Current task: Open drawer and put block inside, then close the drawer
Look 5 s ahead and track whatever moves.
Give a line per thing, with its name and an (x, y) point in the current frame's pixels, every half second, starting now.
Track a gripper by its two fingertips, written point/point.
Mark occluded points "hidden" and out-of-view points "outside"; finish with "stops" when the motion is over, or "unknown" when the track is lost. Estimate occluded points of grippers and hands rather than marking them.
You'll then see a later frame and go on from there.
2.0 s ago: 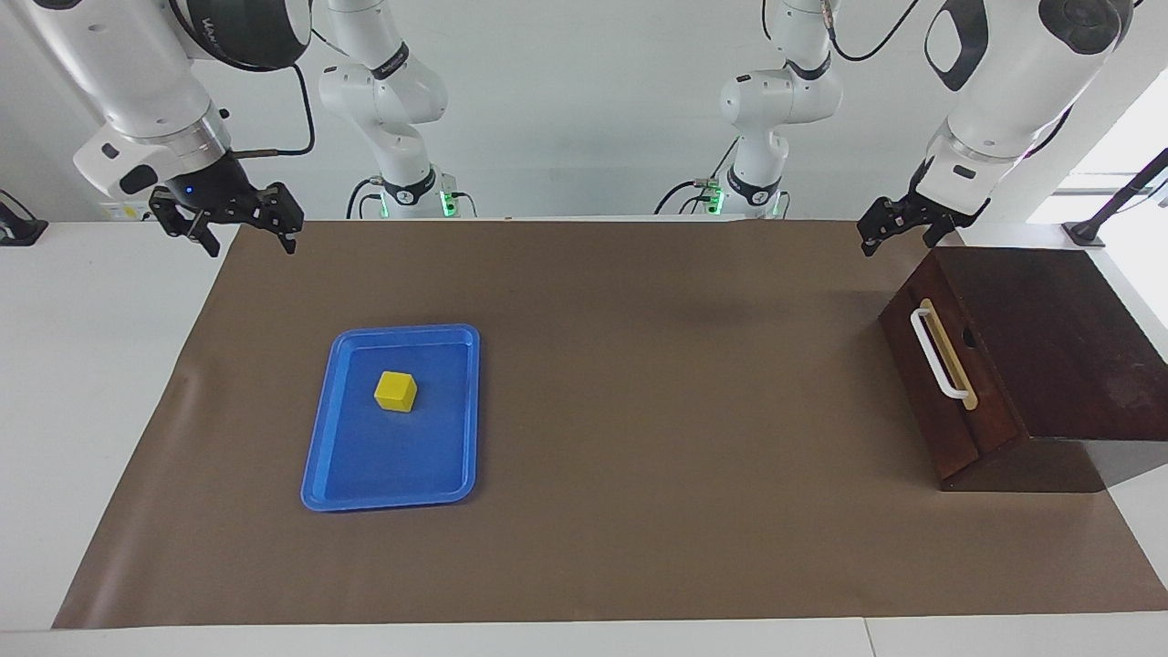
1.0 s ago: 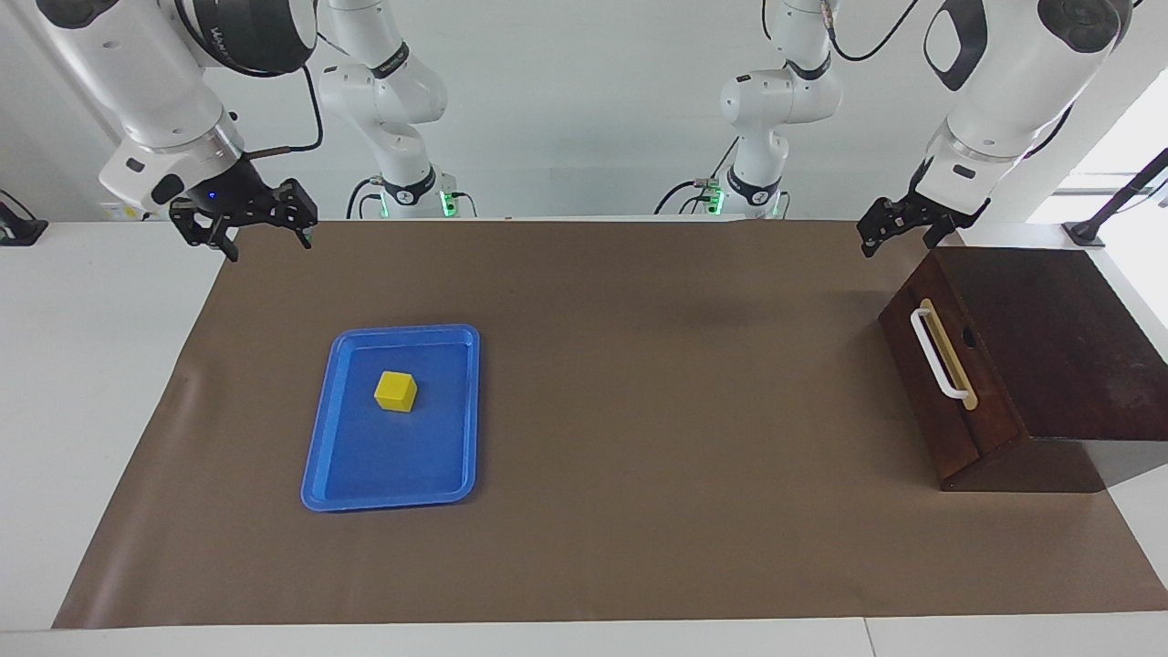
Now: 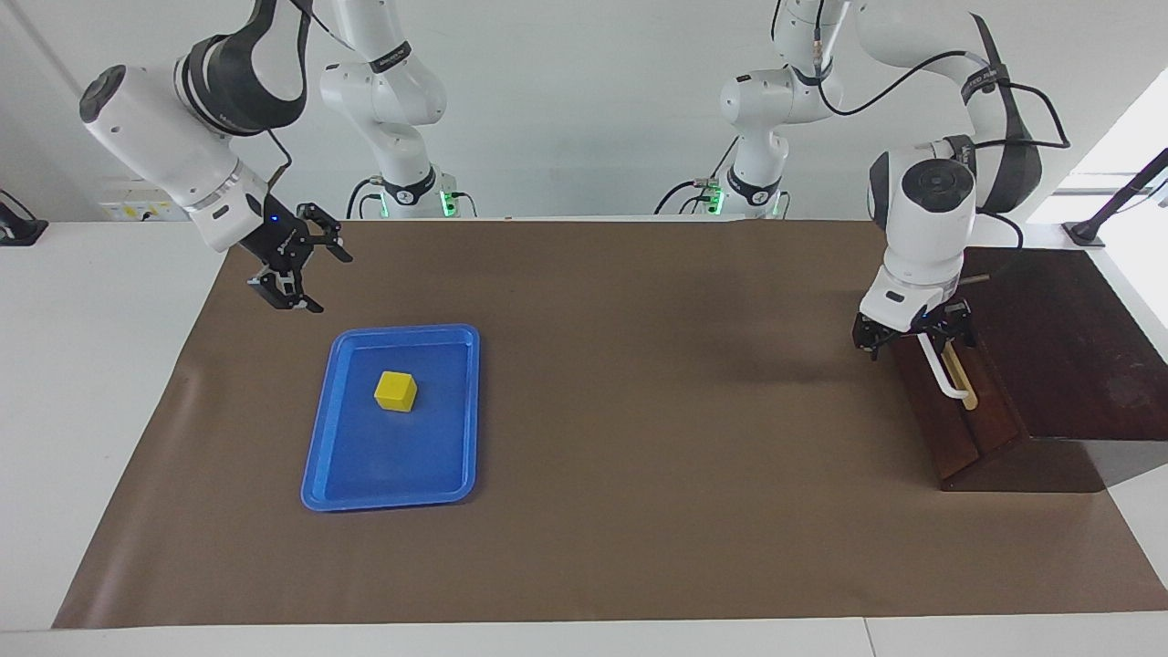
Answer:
yellow block: (396, 391) (396, 391) (396, 391) (396, 391) (396, 391) (396, 391) (396, 391) (396, 391) (397, 391) (406, 389) (448, 373)
wooden drawer with white handle: (1018, 360) (1018, 360) (1018, 360) (1018, 360) (994, 360) (956, 360) (940, 360) stops
robot's left gripper: (878, 354)/(938, 347) (873, 374)/(932, 369) (876, 375)/(936, 370) (895, 377)/(956, 370) (868, 389)/(926, 382) (809, 388)/(865, 381) (798, 388)/(854, 381) (814, 366)/(871, 353) (838, 326)/(878, 299) (834, 333)/(851, 292) (826, 338)/(824, 292)
robot's right gripper: (320, 310)/(347, 263) (340, 351)/(356, 305) (367, 380)/(378, 336) (371, 393)/(381, 350) (374, 403)/(385, 360) (378, 406)/(387, 364) (385, 411)/(394, 370) (385, 413)/(394, 371) (389, 410)/(396, 373) (399, 406)/(403, 382) (437, 392)/(441, 364)

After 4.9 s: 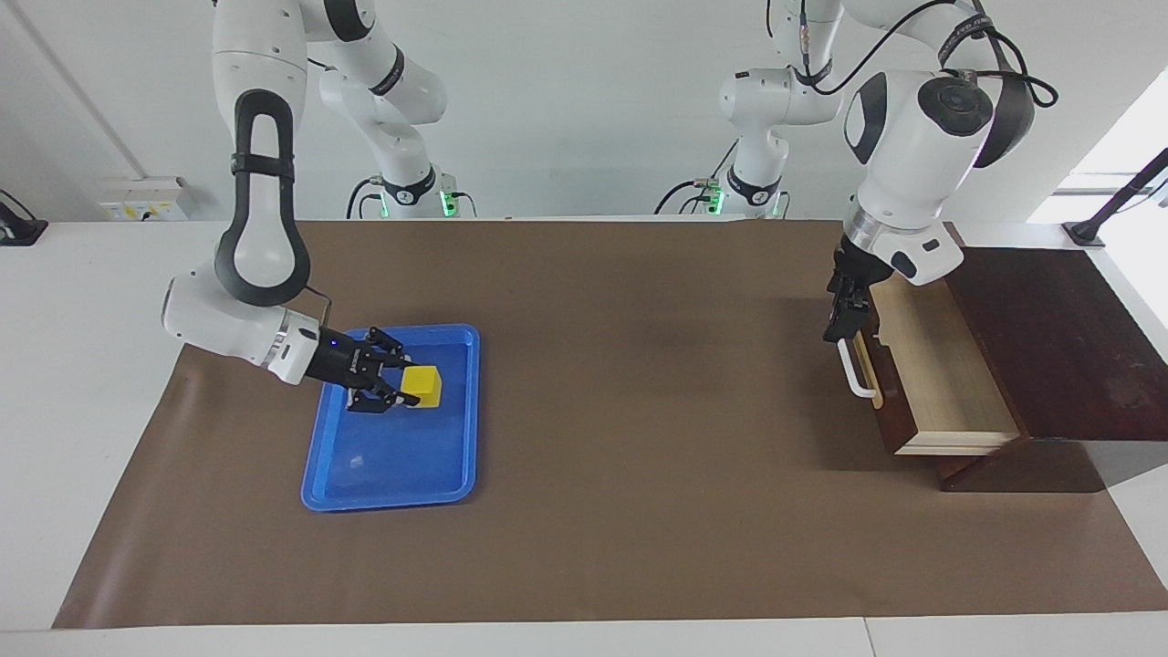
yellow block: (420, 385) (518, 344) (618, 322) (649, 320) (657, 318) (657, 318) (657, 316) (655, 314) (723, 311) (872, 303) (931, 320)
robot's left gripper: (833, 338)/(836, 293) (798, 339)/(789, 292) (739, 332)/(731, 285) (707, 343)/(696, 296) (685, 339)/(676, 293) (677, 337)/(668, 292) (674, 335)/(669, 309) (671, 335)/(667, 309) (741, 327)/(733, 300) (901, 320)/(889, 292) (951, 340)/(937, 313)
robot's right gripper: (418, 402)/(422, 375) (523, 359)/(526, 327) (618, 338)/(618, 309) (651, 335)/(650, 308) (656, 332)/(654, 306) (656, 332)/(654, 306) (657, 331)/(655, 304) (654, 336)/(654, 296) (620, 346)/(623, 295) (488, 370)/(505, 314) (380, 358)/(415, 304)

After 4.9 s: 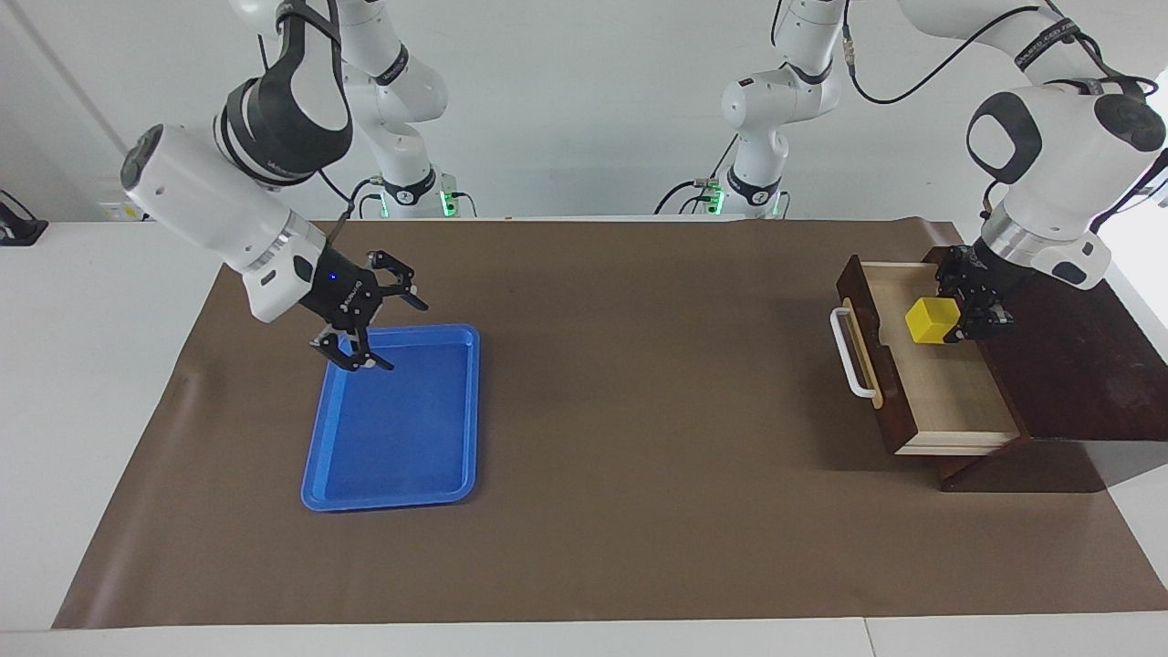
yellow block: (933, 319) (924, 325) (916, 330) (909, 334) (926, 334) hidden hidden hidden hidden hidden hidden
wooden drawer with white handle: (940, 360) (940, 360) (940, 360) (940, 360) (959, 360) (999, 360) (1018, 360) stops
robot's left gripper: (952, 337)/(938, 310) (928, 348)/(916, 322) (934, 351)/(917, 313) (845, 349)/(829, 302) (878, 365)/(859, 320) (954, 356)/(936, 311) (950, 333)/(950, 289) (889, 286)/(930, 260) (873, 261)/(927, 250) (872, 255)/(928, 246) (879, 252)/(934, 244)
robot's right gripper: (394, 367)/(425, 312) (291, 281)/(352, 250) (235, 228)/(302, 220) (220, 212)/(288, 212) (220, 218)/(287, 219) stops

